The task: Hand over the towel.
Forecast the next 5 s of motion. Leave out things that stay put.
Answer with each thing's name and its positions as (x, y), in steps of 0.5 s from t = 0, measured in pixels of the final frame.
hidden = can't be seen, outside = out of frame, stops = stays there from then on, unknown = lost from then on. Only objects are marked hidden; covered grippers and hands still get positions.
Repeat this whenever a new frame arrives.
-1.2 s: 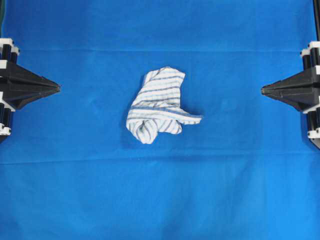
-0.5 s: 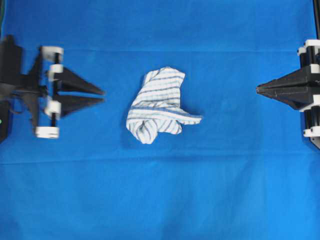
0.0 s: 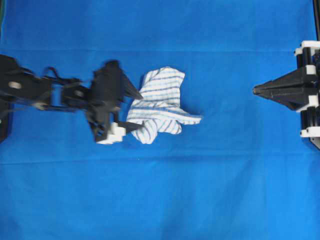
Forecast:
white towel with blue stripes: (159, 106) (162, 105) (167, 103) (163, 96) (159, 88) (156, 83) (158, 88) (160, 93) (167, 96) (172, 102) (155, 114)
robot's left gripper: (137, 111) (145, 115) (148, 102) (123, 74) (122, 74) (123, 75) (123, 78) (124, 80) (79, 72) (55, 76) (56, 78)
robot's right gripper: (267, 90) (264, 92) (263, 91) (263, 90) (243, 88) (162, 86) (144, 85) (145, 85) (175, 86) (180, 89) (160, 108)

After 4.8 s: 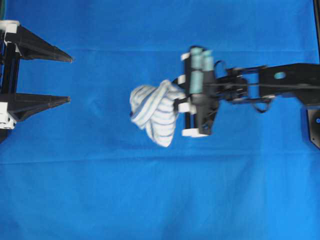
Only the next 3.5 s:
white towel with blue stripes: (156, 110) (154, 120) (153, 122) (146, 123) stops
robot's left gripper: (56, 77) (56, 78) (56, 78) (55, 78) (54, 77) (48, 76) (16, 82) (9, 90)
robot's right gripper: (162, 100) (163, 110) (163, 110) (169, 97) (212, 84) (228, 77) (281, 81) (276, 87)

